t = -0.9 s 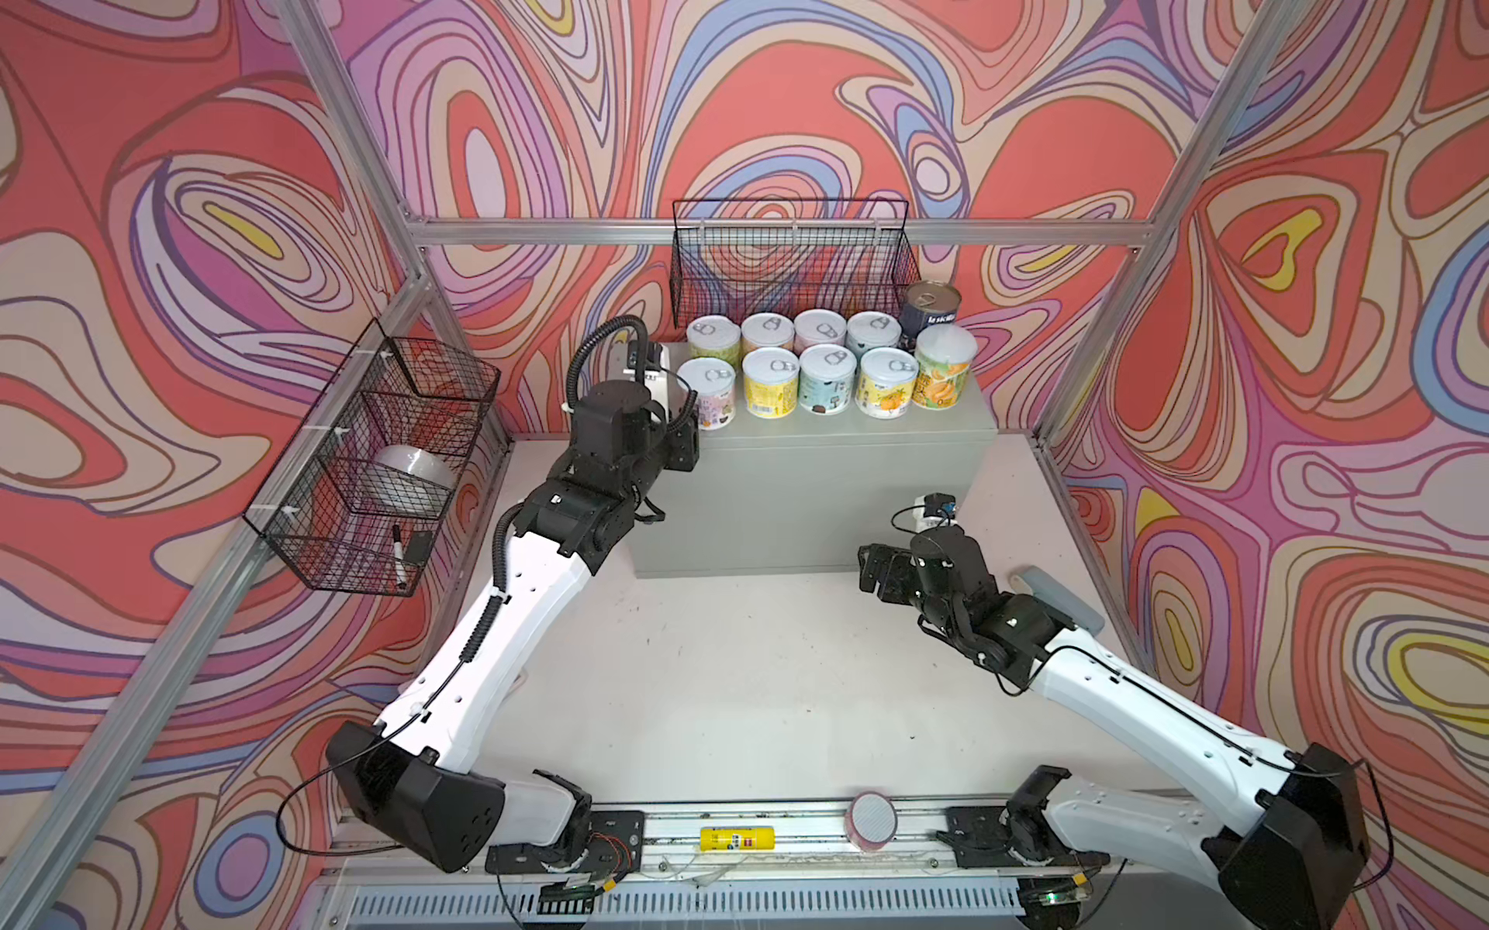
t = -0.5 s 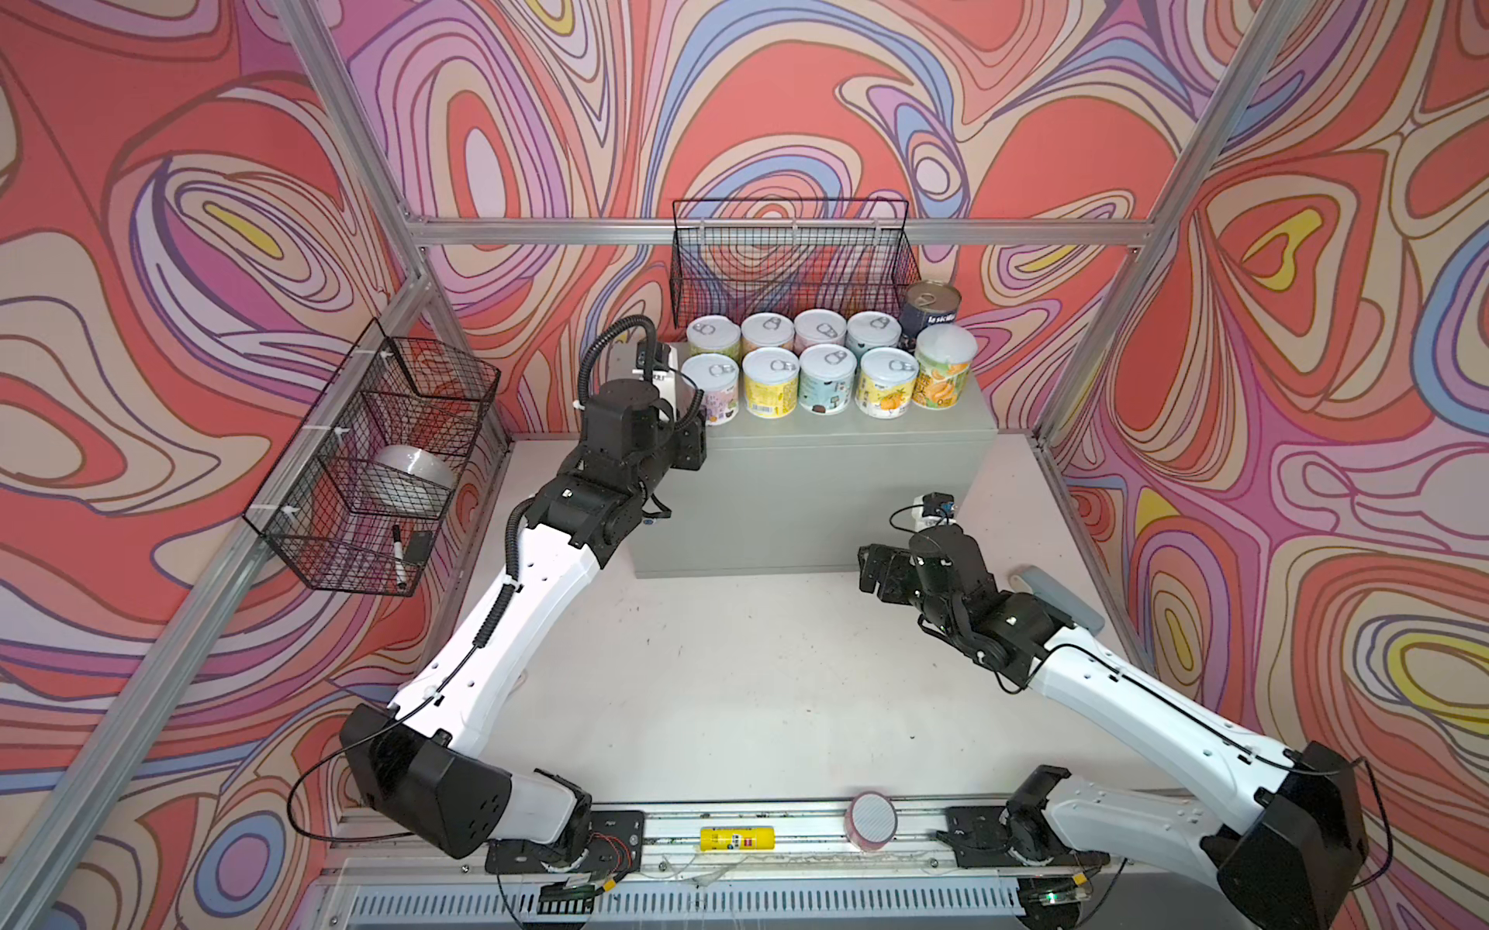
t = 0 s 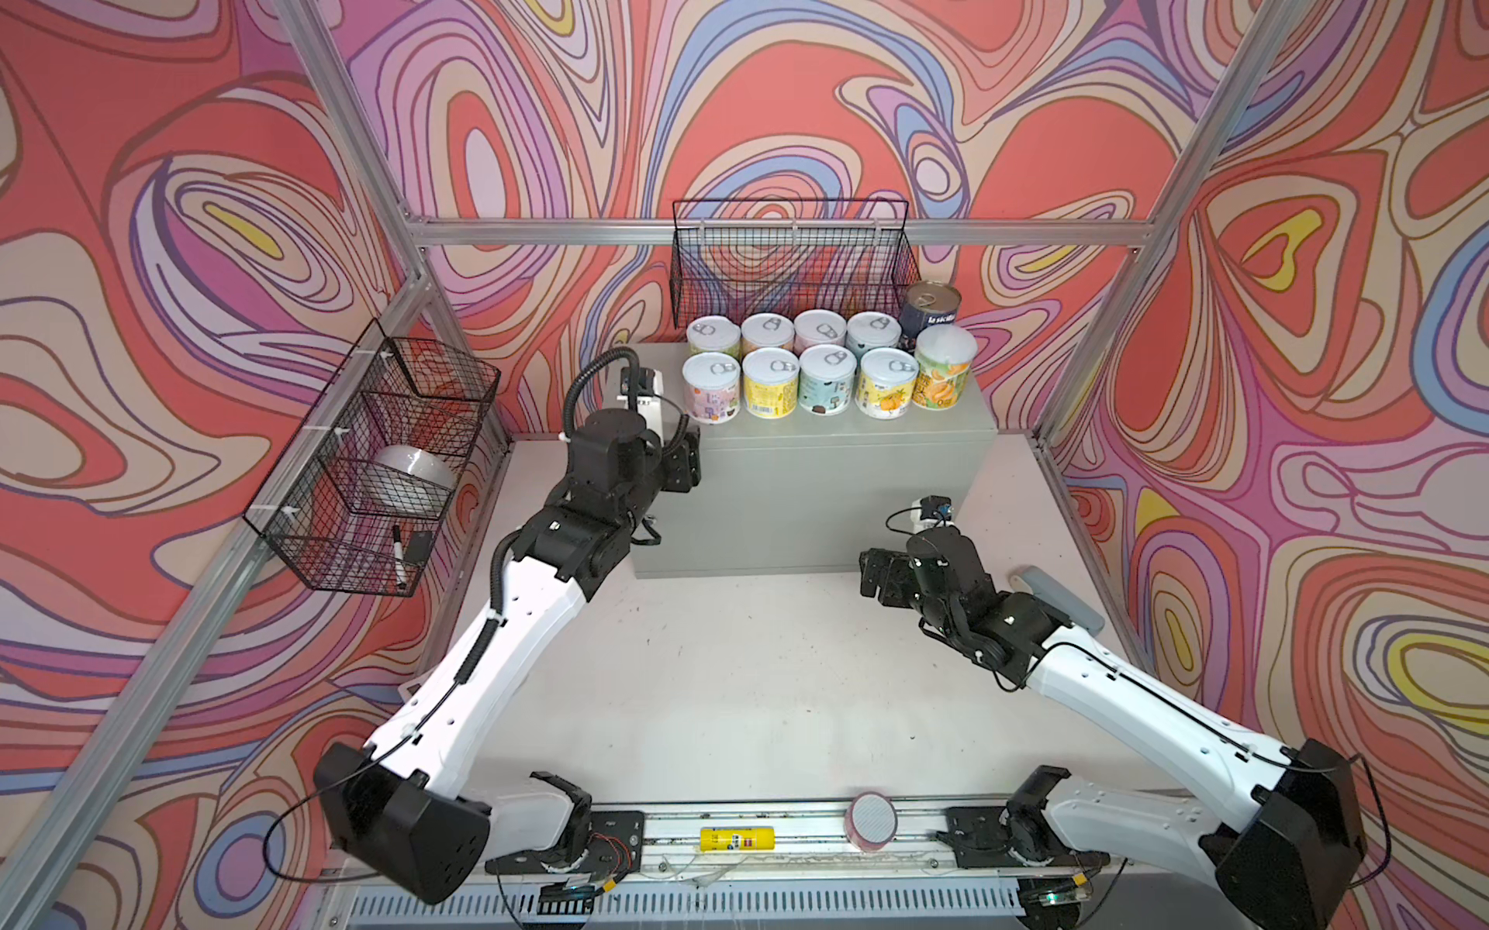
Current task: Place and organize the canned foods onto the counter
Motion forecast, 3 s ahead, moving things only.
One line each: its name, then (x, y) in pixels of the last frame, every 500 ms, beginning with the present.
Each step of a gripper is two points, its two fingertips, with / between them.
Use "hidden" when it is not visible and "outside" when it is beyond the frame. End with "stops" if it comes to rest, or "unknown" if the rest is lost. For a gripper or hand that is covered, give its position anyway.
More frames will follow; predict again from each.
robot's left gripper: (650, 427)/(697, 430) (593, 571)/(658, 566) (585, 579)/(654, 582) (530, 619)/(594, 609) (531, 596)/(589, 581) (570, 557)/(625, 554) (571, 560)/(626, 558)
robot's right gripper: (862, 556)/(918, 562) (873, 561)/(931, 566) (906, 564)/(968, 569) (950, 561)/(1008, 568) (953, 536)/(1009, 545) stops

